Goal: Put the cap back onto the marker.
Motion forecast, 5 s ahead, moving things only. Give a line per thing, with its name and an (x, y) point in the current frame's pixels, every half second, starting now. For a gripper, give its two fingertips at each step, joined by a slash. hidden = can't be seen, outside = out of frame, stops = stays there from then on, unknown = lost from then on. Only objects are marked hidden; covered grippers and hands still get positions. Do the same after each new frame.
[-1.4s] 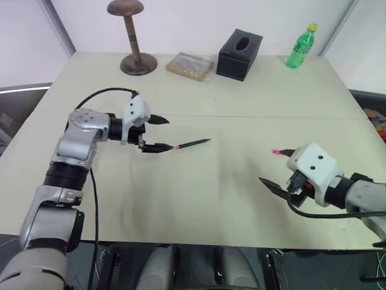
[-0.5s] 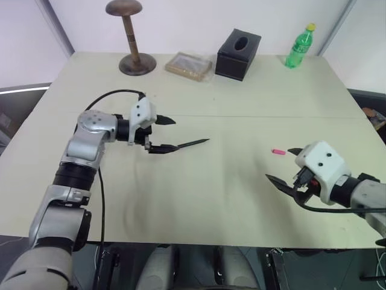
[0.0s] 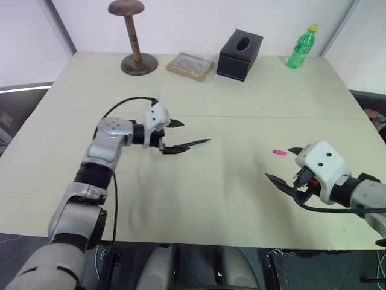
black marker: (191, 144) (191, 144) (191, 144) (192, 142) (195, 136) (198, 131) (197, 128) (194, 127) (195, 126) (205, 129) (217, 131)
pink marker cap: (277, 151) (277, 151) (277, 151) (277, 151) (277, 151) (277, 151) (277, 151) (276, 150) (272, 148) (264, 148) (253, 141)
left gripper: (185, 125)/(190, 148) (188, 132)/(192, 146) (192, 138)/(193, 144) (194, 139)/(195, 142) (196, 134)/(197, 137) (198, 129)/(198, 132) (197, 126)/(197, 130) (194, 125)/(195, 128) (195, 124)/(195, 128) (205, 127)/(205, 131) (216, 129)/(216, 133)
right gripper: (288, 149)/(265, 173) (288, 151)/(265, 175) (289, 154)/(265, 177) (289, 153)/(266, 176) (288, 148)/(270, 170) (287, 143)/(275, 164) (284, 140)/(273, 159) (277, 142)/(270, 154) (270, 145)/(268, 151) (262, 144)/(259, 150) (250, 137)/(248, 143)

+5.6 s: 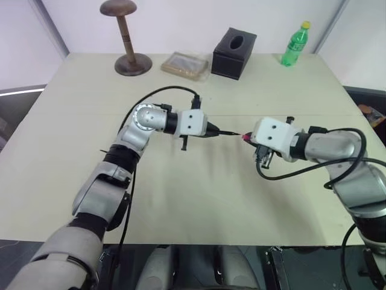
black marker: (220, 132) (222, 134) (221, 135) (220, 135) (221, 137) (220, 140) (220, 141) (220, 140) (218, 140) (218, 140) (203, 139)
pink marker cap: (249, 138) (249, 138) (246, 138) (244, 140) (240, 140) (238, 143) (238, 144) (238, 143) (235, 143) (235, 143) (217, 138)
left gripper: (220, 130)/(220, 134) (221, 131)/(221, 135) (221, 132)/(220, 136) (220, 133)/(219, 137) (220, 135)/(219, 139) (220, 137)/(219, 142) (220, 139)/(219, 143) (220, 138)/(219, 142) (217, 137)/(217, 141) (217, 137)/(217, 141) (201, 138)/(202, 142)
right gripper: (246, 134)/(244, 140) (246, 134)/(244, 140) (244, 134)/(242, 140) (242, 136)/(240, 142) (238, 136)/(236, 142) (236, 139)/(234, 145) (236, 140)/(233, 146) (235, 139)/(233, 145) (233, 138)/(230, 144) (233, 138)/(230, 145) (234, 138)/(228, 152)

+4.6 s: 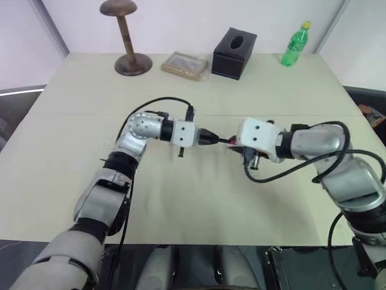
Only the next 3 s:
black marker: (220, 140) (199, 139) (179, 138) (156, 140) (139, 152) (139, 157) hidden
pink marker cap: (236, 143) (212, 137) (188, 131) (162, 130) (143, 141) (144, 146) hidden
left gripper: (219, 138)/(218, 142) (197, 138)/(198, 142) (175, 138)/(178, 141) (151, 142)/(157, 144) (136, 154)/(141, 155) (128, 157)/(145, 159) (115, 156)/(149, 159)
right gripper: (230, 138)/(228, 147) (235, 138)/(228, 153) (240, 138)/(228, 159) (243, 139)/(227, 165) (237, 142)/(223, 169) (233, 144)/(220, 172) (230, 146)/(218, 175)

